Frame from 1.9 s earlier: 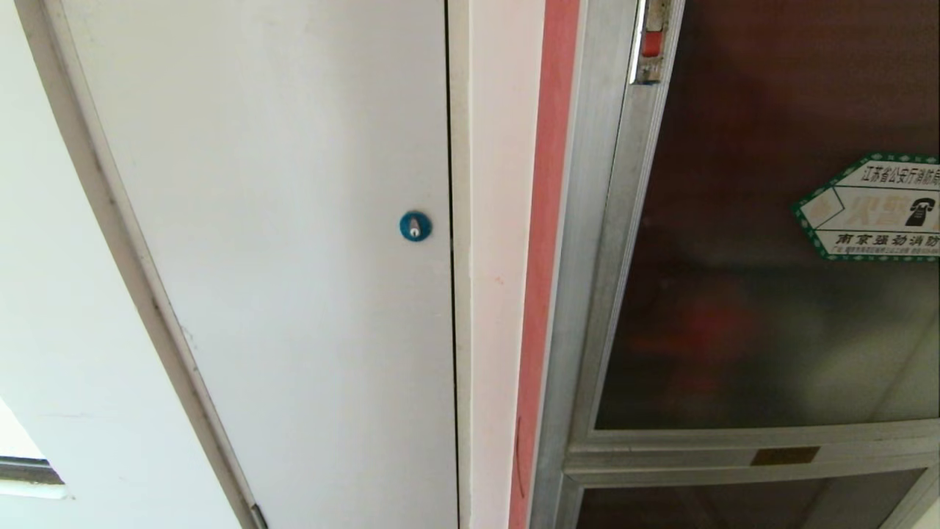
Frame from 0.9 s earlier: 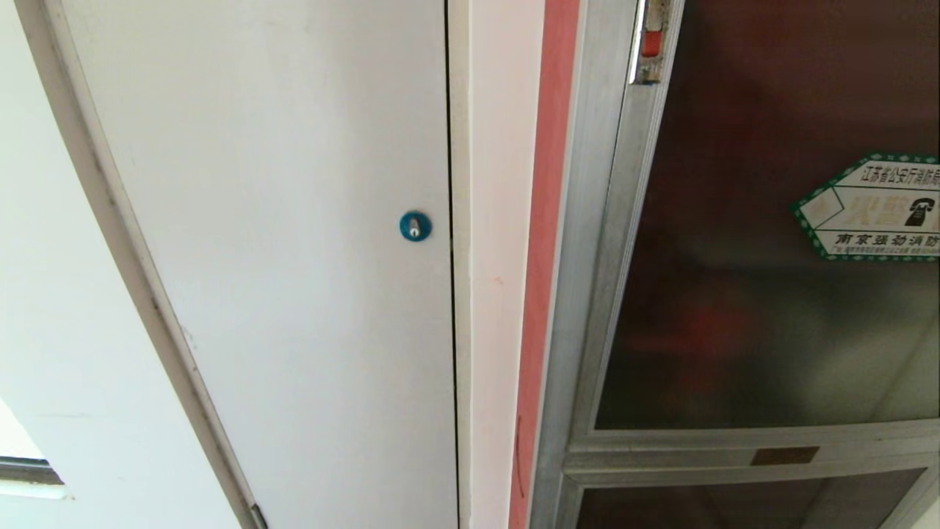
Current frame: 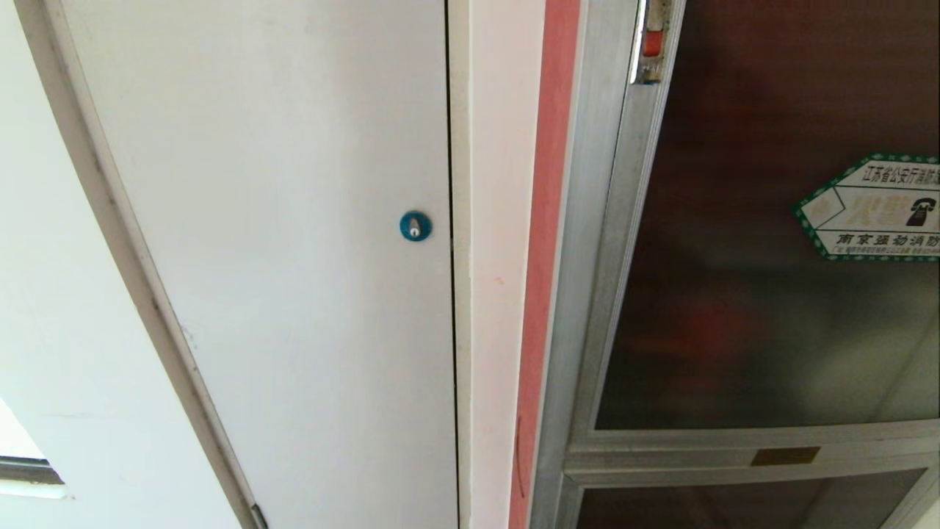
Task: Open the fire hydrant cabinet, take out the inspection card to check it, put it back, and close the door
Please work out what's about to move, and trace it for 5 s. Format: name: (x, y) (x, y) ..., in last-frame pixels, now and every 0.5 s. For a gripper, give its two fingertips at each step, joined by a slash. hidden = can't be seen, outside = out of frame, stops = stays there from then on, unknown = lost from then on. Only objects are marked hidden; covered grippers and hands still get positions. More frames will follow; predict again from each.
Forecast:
right gripper: outside (736, 109)/(737, 97) (667, 62)/(670, 51) (662, 55)/(665, 45) (658, 49)/(661, 38) (654, 45)/(657, 36) (650, 51)/(653, 41) (647, 54)/(650, 44) (642, 53)/(645, 43) (648, 47)/(651, 37) (648, 47)/(651, 37)

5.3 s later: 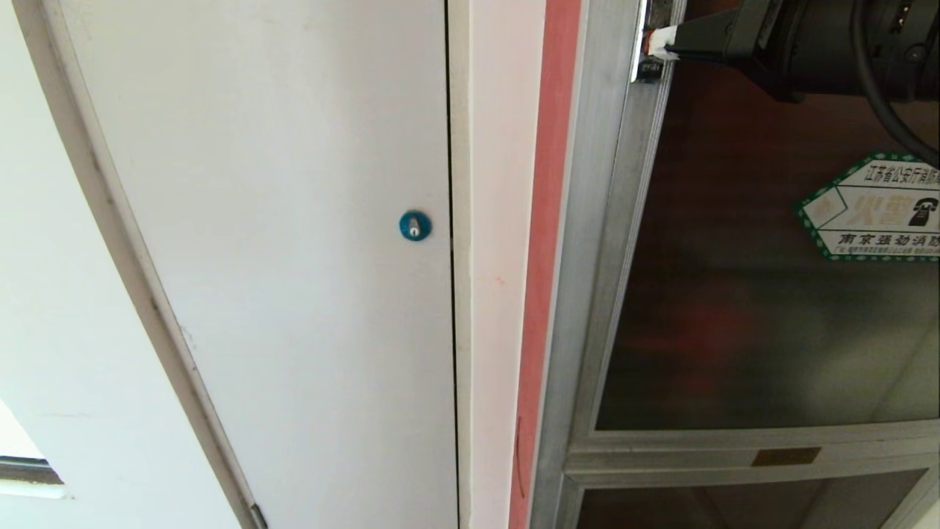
right gripper: (648, 49)/(651, 38) (645, 52)/(648, 42) (657, 56)/(659, 45) (673, 62)/(677, 50) (664, 61)/(677, 49) (646, 40)/(678, 31) (628, 20)/(678, 14) (632, 7)/(670, 3) (643, 6)/(661, 1) (654, 3)/(668, 1) (692, 0)/(705, 0)

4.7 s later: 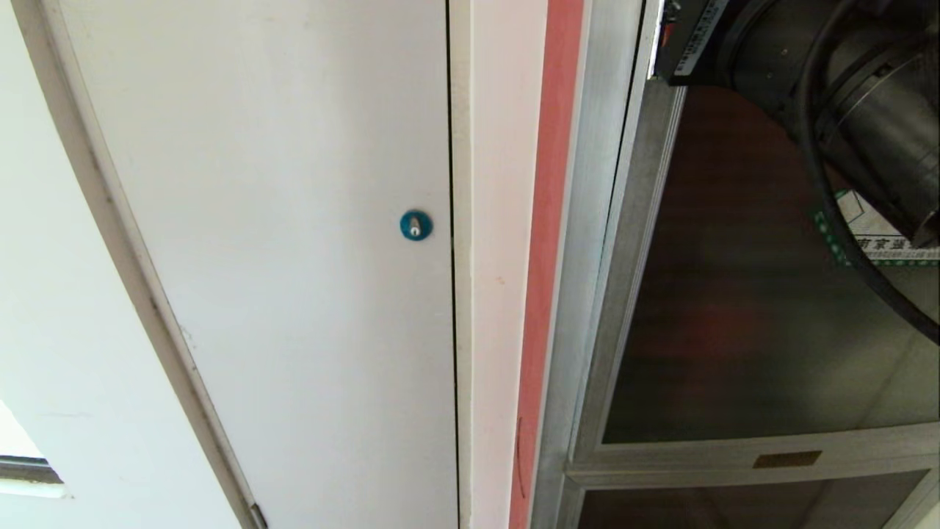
glass cabinet door with metal frame: (783, 234) (794, 245) stops
right gripper: (664, 0)/(677, 0) (716, 0)/(729, 0) (726, 0)/(750, 0) (716, 0)/(797, 0) (767, 44)/(863, 38) (918, 84)/(939, 81) outside outside outside outside outside

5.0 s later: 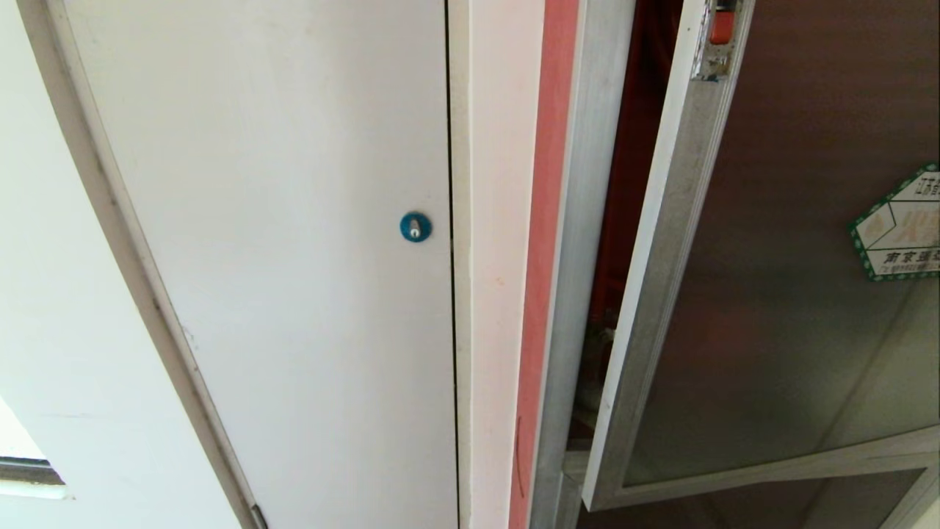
glass cabinet door with metal frame: (796, 248) (796, 248) (796, 248) (796, 248) (796, 248) (796, 248) (797, 249) (799, 250) (811, 264) (856, 327) (925, 503)
left gripper: outside outside outside (159, 348)/(153, 339) (427, 244)/(425, 237) (547, 278)/(546, 272) (592, 286)/(590, 281) (632, 293)/(630, 287) (676, 325)/(673, 317) (780, 409)/(776, 400) (899, 508)/(893, 498)

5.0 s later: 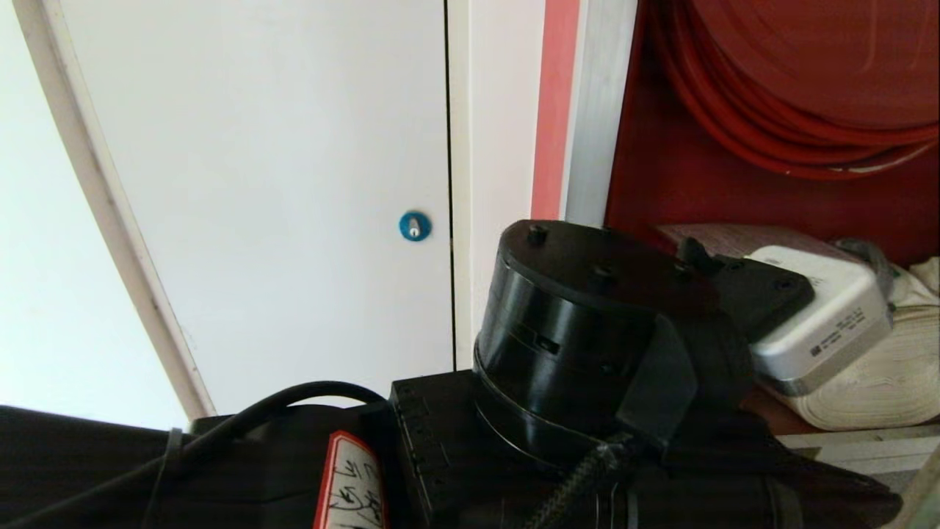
left gripper: (899, 508)/(893, 498) outside outside (833, 510)/(827, 500) (637, 401)/(633, 393) (424, 324)/(421, 316) (179, 305)/(174, 297) outside outside outside outside

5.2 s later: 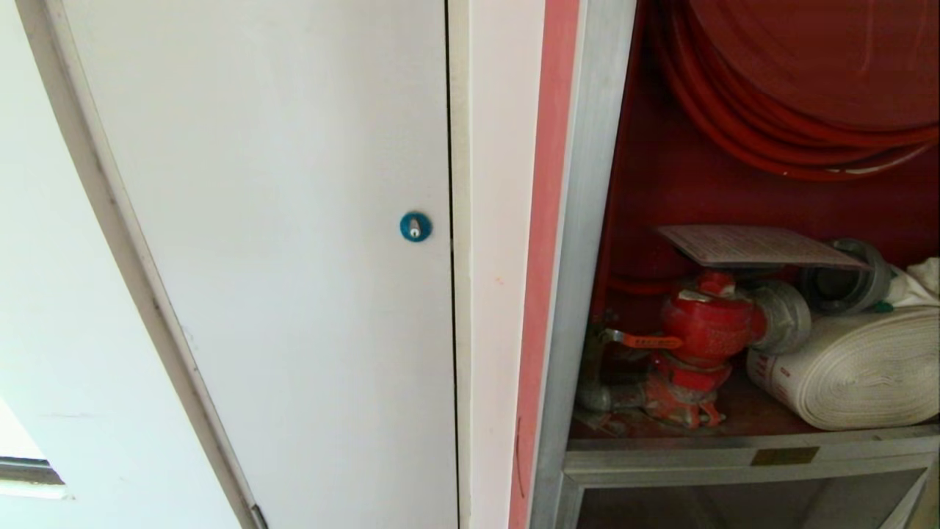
glass cabinet door with metal frame: hidden hidden hidden (883, 431) (830, 323) (777, 215) (749, 165) stops

